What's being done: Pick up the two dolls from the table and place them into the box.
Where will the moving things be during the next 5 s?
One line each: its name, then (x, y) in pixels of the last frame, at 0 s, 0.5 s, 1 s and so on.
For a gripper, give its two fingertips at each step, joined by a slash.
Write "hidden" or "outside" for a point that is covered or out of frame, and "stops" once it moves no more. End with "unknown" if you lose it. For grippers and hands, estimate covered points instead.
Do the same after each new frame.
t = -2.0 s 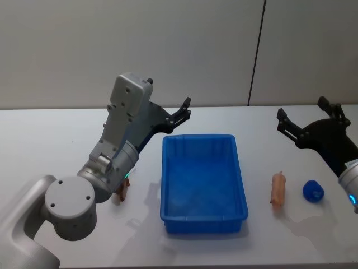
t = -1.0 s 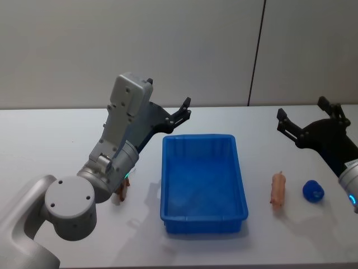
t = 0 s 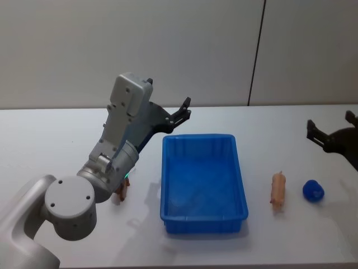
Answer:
blue round toy: (313, 191) (313, 191) (313, 191) (313, 191) (312, 188) (304, 170) (297, 152) (269, 142) (229, 136) (208, 146) (217, 181)
robot's right gripper: (311, 125)/(348, 116) (322, 149)/(356, 142) (316, 173)/(348, 166) (310, 187)/(341, 179) (308, 193)/(330, 187) (309, 187)/(318, 184) (303, 159)/(309, 157) (278, 132)/(282, 130) (235, 127)/(238, 125) (197, 137)/(209, 125) (202, 139)/(225, 121)

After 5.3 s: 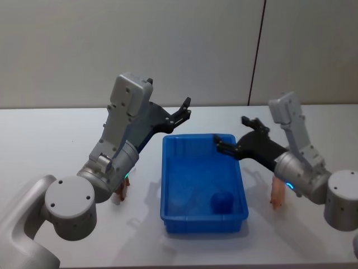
pink toy pig: (278, 191) (278, 191) (278, 191) (278, 191) (278, 191) (278, 191) (278, 190) (277, 186) (274, 168) (259, 145) (227, 154)
robot's right gripper: (217, 138)/(243, 121) (249, 144)/(279, 130) (276, 158)/(309, 151) (273, 174)/(306, 170) (267, 185)/(299, 182) (264, 190)/(296, 188) (263, 192)/(291, 191) (269, 189)/(282, 189) (269, 171)/(281, 170) (255, 149)/(267, 146) (227, 137)/(238, 132)

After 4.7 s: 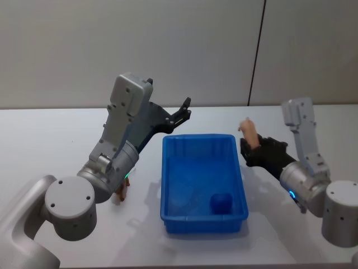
pink toy pig: (251, 136) (212, 165) (199, 163) stops
robot's left gripper: (149, 82)/(185, 100) (149, 82)/(185, 100) (149, 82)/(185, 100) (149, 82)/(185, 100) (149, 82)/(185, 100) (148, 83)/(184, 101) (133, 103)/(169, 115) (113, 140)/(148, 146) (100, 162)/(134, 166) (95, 170)/(128, 171) (97, 176)/(128, 175)
robot's right gripper: (246, 142)/(257, 139) (210, 137)/(227, 128) (192, 139)/(218, 122) (212, 133)/(240, 119) (249, 133)/(281, 122) (286, 138)/(321, 131) (300, 141)/(336, 135) (304, 142)/(341, 136) stops

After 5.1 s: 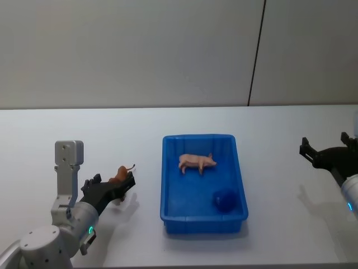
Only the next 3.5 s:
brown toy lion: (119, 183) (119, 183) (121, 180) (126, 171) (138, 155) (165, 172) (191, 189) (194, 204)
robot's left gripper: (98, 177)/(128, 175) (103, 178)/(131, 176) (113, 178)/(129, 177) (117, 168)/(130, 168) (129, 141)/(142, 143) (155, 120)/(167, 124) (178, 114)/(196, 124) (194, 115)/(216, 132)

